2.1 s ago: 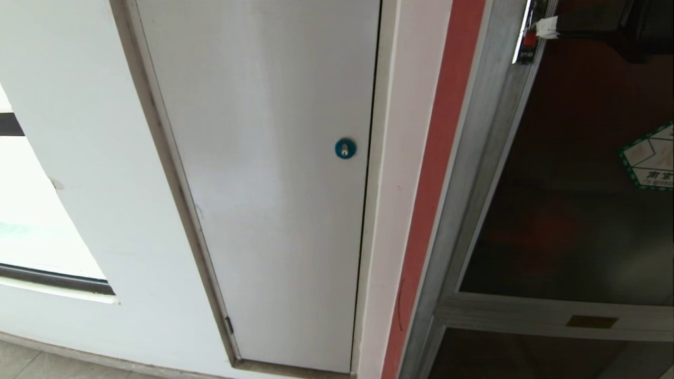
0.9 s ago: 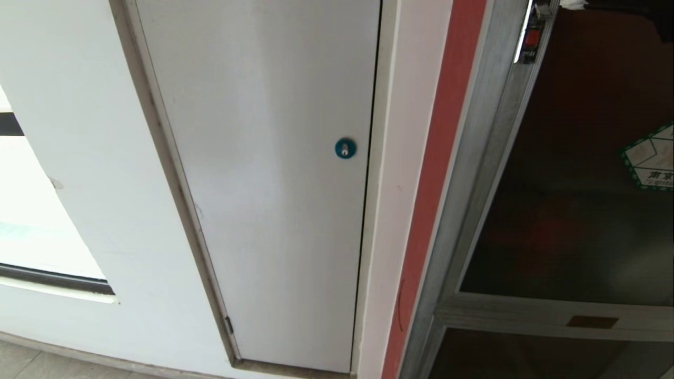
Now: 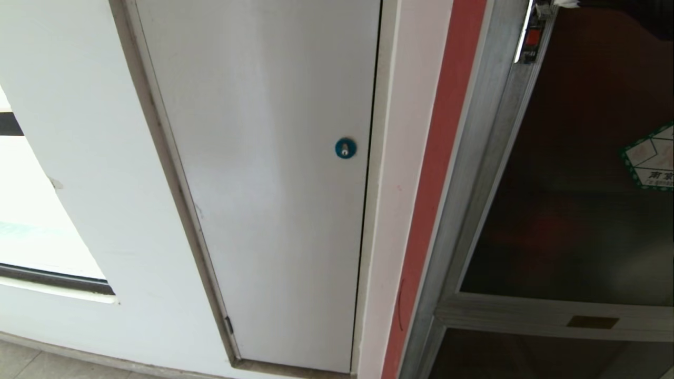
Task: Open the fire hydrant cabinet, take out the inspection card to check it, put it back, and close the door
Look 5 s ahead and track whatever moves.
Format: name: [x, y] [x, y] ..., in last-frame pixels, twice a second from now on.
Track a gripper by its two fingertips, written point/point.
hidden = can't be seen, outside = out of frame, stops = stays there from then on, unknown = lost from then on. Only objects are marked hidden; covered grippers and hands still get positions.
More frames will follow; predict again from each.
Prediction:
black gripper with white tips: [554, 0]/[554, 3] [552, 0]/[552, 4] [536, 6]/[537, 15] [528, 18]/[528, 27] [528, 31]/[529, 40] [535, 39]/[536, 48] [552, 31]/[552, 40] outside [552, 0]/[552, 8] [542, 3]/[542, 11] [536, 6]/[536, 15]

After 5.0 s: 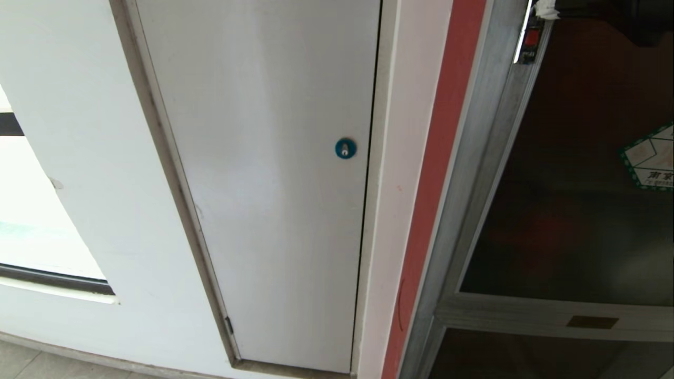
black gripper with white tips: [536, 6]/[536, 15] [531, 9]/[532, 19] [529, 13]/[530, 22] [528, 16]/[529, 25] [525, 20]/[526, 29] [520, 25]/[521, 33] [524, 27]/[524, 36] [546, 26]/[546, 36] [595, 15]/[595, 26] outside outside

